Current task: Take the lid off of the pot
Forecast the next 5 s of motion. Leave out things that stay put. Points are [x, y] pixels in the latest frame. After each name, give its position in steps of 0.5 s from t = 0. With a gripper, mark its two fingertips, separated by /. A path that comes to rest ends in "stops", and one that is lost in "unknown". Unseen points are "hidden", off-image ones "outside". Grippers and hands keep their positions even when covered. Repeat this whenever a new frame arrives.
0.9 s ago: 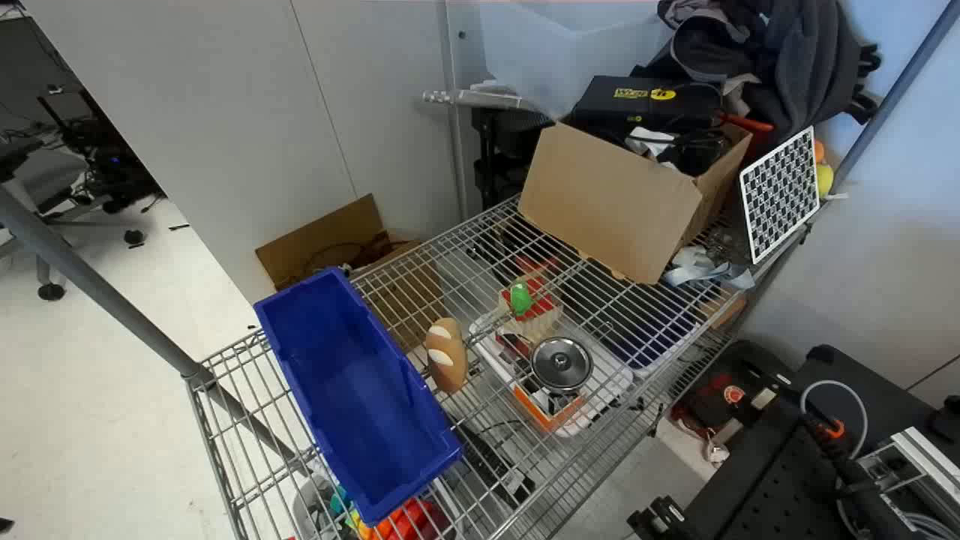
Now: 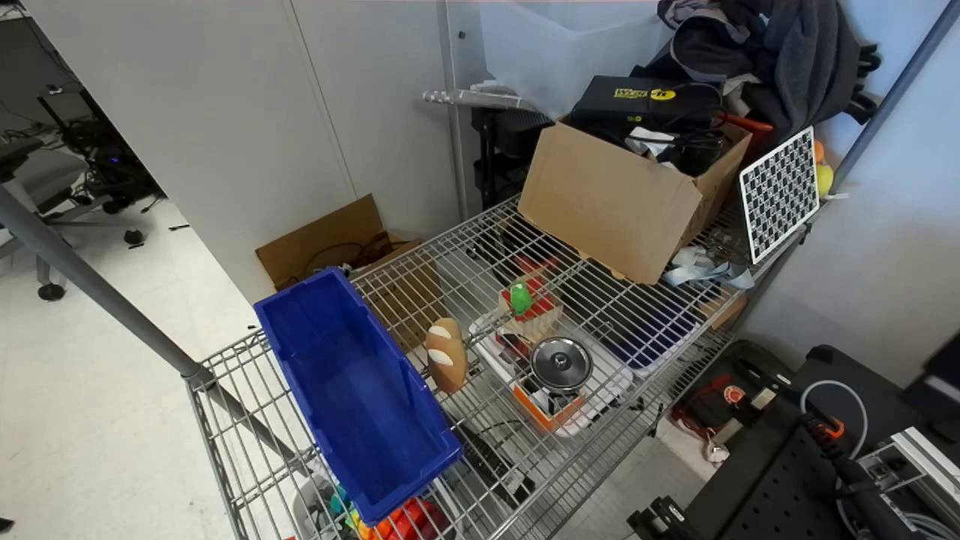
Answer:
round metal pot lid: [561, 361] [561, 361] [561, 361] [561, 361] [561, 361] [561, 361] [561, 361] [558, 356] [549, 306] [577, 282] [605, 291]
gripper: outside/[928, 400] [753, 297]/[682, 330] [643, 301]/[581, 316] [611, 323]/[556, 338] [591, 342]/[539, 358] [577, 348]/[530, 363] [562, 350]/[529, 359] [562, 344]/[529, 353] [550, 295]/[517, 300] [582, 273]/[551, 274] [611, 283]/[582, 283]

